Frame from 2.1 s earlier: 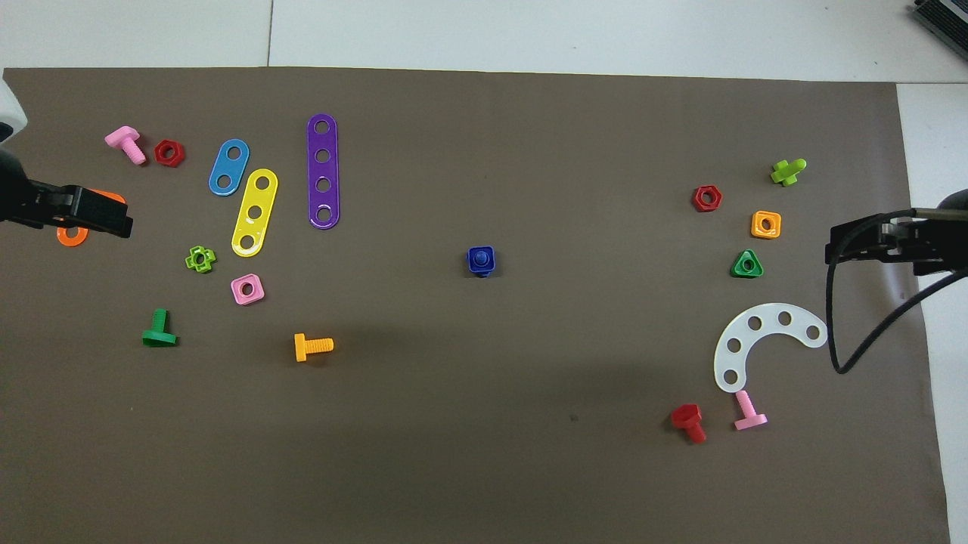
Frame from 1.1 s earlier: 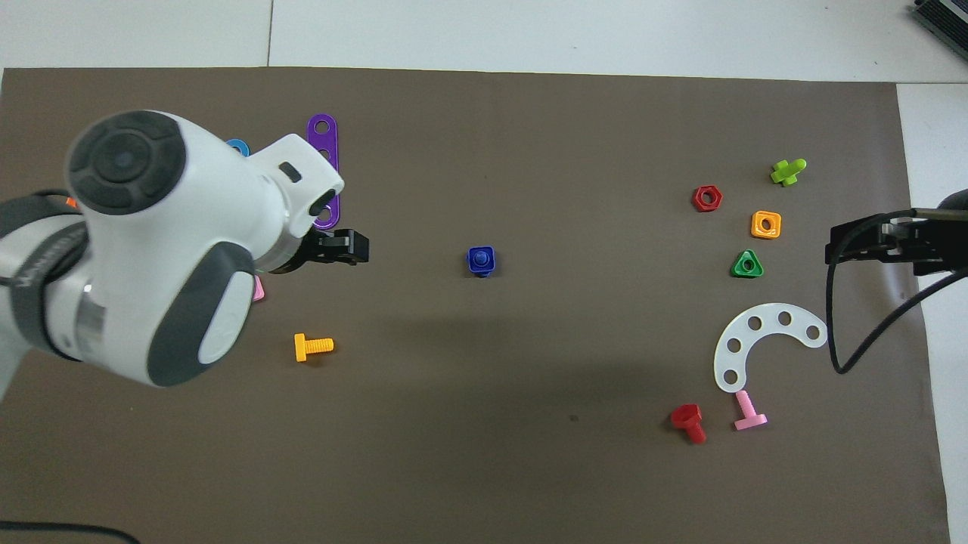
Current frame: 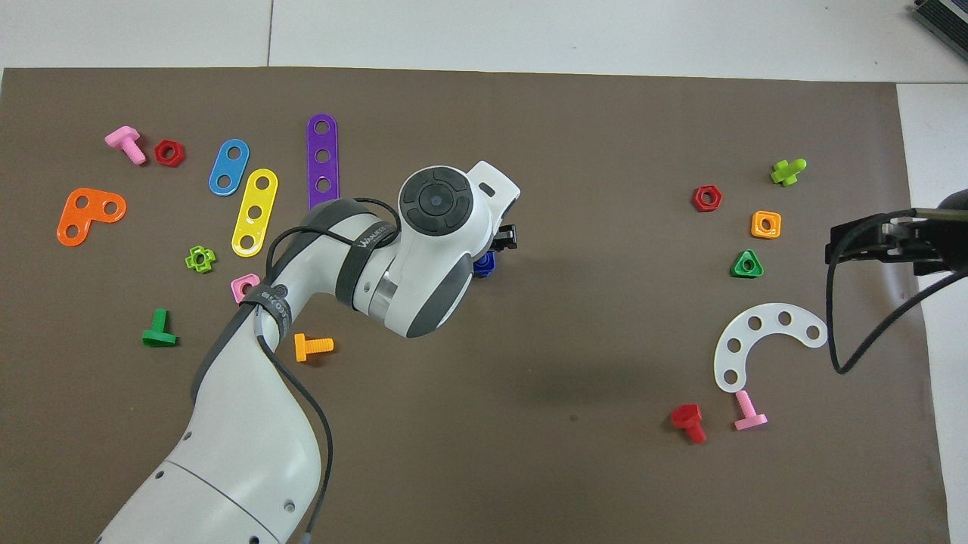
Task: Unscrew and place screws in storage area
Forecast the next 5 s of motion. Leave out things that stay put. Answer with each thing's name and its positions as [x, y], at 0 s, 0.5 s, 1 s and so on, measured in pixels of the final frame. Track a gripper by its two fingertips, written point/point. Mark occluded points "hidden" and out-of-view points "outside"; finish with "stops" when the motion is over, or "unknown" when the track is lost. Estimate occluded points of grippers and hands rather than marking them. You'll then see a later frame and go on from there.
blue square nut: [481, 258] [481, 258] hidden hidden hidden [367, 221] [314, 249] [307, 258] stops
robot's left gripper: [496, 242]/[447, 248] [500, 252]/[458, 256] [496, 258]/[465, 260] [490, 259]/[464, 261] [486, 245]/[459, 247] [373, 214]/[346, 216] [322, 253]/[297, 250] [312, 237]/[267, 232] [213, 192]/[146, 192] [144, 214]/[59, 210] [153, 222]/[71, 219]
robot's right gripper: [917, 263]/[832, 254] [917, 263]/[832, 254] [917, 263]/[832, 254] [917, 263]/[832, 254] [917, 263]/[832, 254] [917, 263]/[832, 254] [917, 263]/[832, 254] [917, 263]/[832, 254] [916, 263]/[832, 254] [801, 233]/[725, 234] [561, 236]/[501, 232]

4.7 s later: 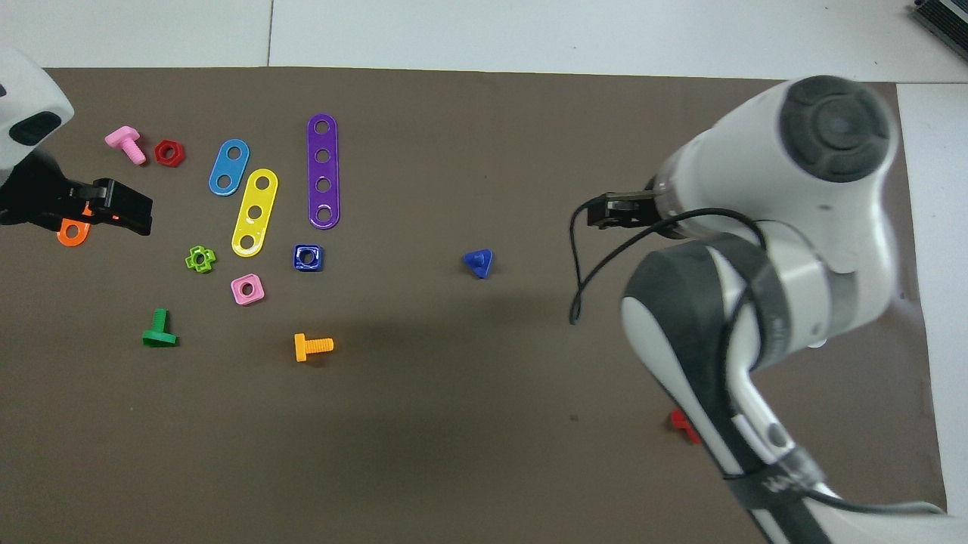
blue triangular-head screw: [478, 263] hidden hidden hidden hidden hidden hidden [702, 272] stops
robot's right gripper: [666, 222]/[599, 221] [513, 251]/[457, 249] [503, 257]/[461, 257] [495, 265]/[465, 265] [485, 265]/[474, 265] [514, 240]/[503, 239] [694, 230]/[682, 230] [712, 267]/[702, 268] [740, 245]/[698, 246] [855, 219]/[783, 212] [942, 264]/[858, 253]

